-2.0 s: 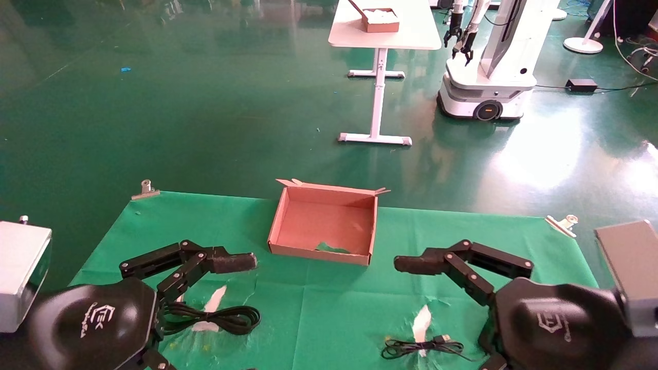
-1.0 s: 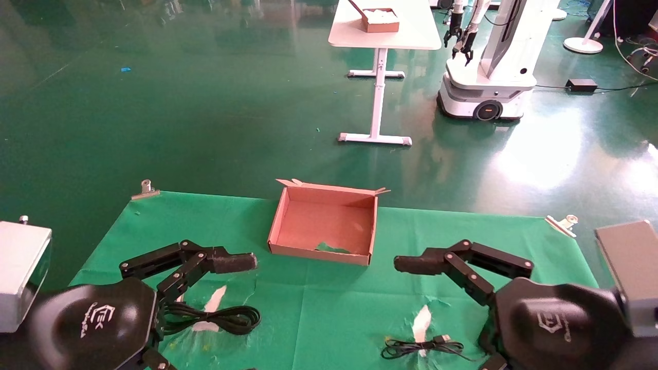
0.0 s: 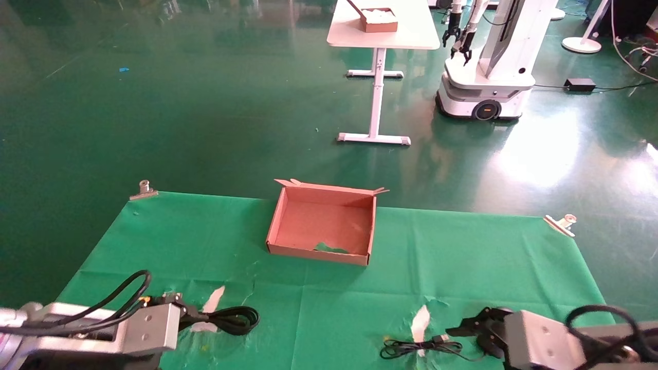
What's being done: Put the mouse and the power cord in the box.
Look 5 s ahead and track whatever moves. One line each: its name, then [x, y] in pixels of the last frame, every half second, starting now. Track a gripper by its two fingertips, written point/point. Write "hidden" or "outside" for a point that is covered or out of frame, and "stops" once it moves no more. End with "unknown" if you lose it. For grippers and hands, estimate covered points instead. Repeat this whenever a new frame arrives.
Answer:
black coiled power cord: [208, 320] [208, 320] [208, 320] [208, 320] [208, 320] [208, 320] [208, 320] [209, 318] [209, 311] [209, 309] [227, 276]
robot's left gripper: outside/[210, 333] [198, 369]/[206, 318] [206, 336]/[210, 294] [209, 328]/[212, 288] [210, 328]/[212, 287] [210, 328]/[212, 287] [210, 327]/[212, 288] [211, 323]/[213, 292] [213, 315]/[214, 300] [213, 310]/[214, 304] [225, 278]/[225, 272]
robot's right gripper: outside/[449, 337] outside/[452, 336] outside/[463, 336] outside/[466, 341] outside/[452, 330] [434, 361]/[429, 316] [428, 358]/[424, 315] [427, 355]/[424, 319] [425, 346]/[423, 329] [424, 339]/[424, 335] [442, 295]/[442, 292]

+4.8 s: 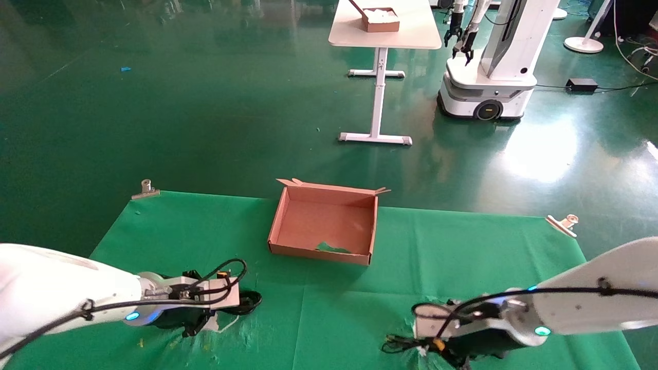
black coiled power cord: [209, 309] [254, 225] [290, 219] [320, 220] [323, 237] stops
black wired mouse: [499, 333] [509, 310] [520, 284] [515, 258] [498, 253] [484, 244] [378, 216] [316, 230] [328, 239] stops
robot's left gripper: [214, 300]/[214, 294] [271, 234]/[270, 229] [322, 212]/[322, 207] [317, 216]/[317, 211] [314, 218]/[316, 208] [250, 202]/[247, 181] [201, 208]/[190, 177] stops
robot's right gripper: [431, 320]/[431, 317] [457, 256]/[458, 253] [483, 207]/[483, 204] [507, 192]/[508, 189] [507, 190]/[507, 186] [470, 174]/[471, 171] [366, 154]/[366, 150] [328, 183]/[328, 180] [346, 193]/[346, 190] [346, 196]/[346, 186] [340, 223]/[345, 198]

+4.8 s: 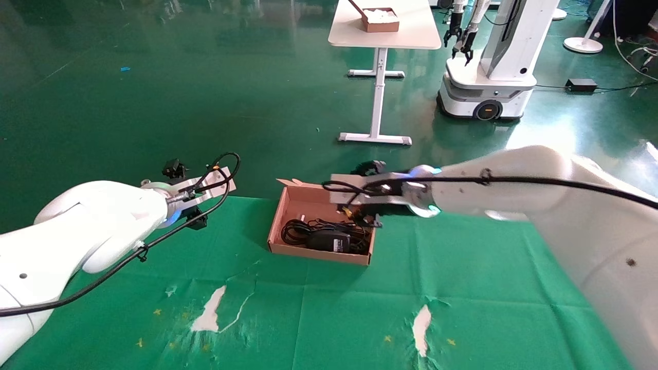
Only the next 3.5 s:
robot's left gripper: [201, 210]/[189, 176] [201, 210]/[189, 176] [204, 232]/[191, 199] [233, 299]/[215, 269] [271, 330]/[253, 298] [285, 335]/[272, 287] [247, 368]/[247, 276] outside/[243, 276]
robot's right gripper: [343, 209]/[345, 190] [336, 241]/[347, 207] [341, 258]/[358, 216] [362, 284]/[379, 229] [397, 345]/[404, 261] [401, 354]/[406, 265] stops

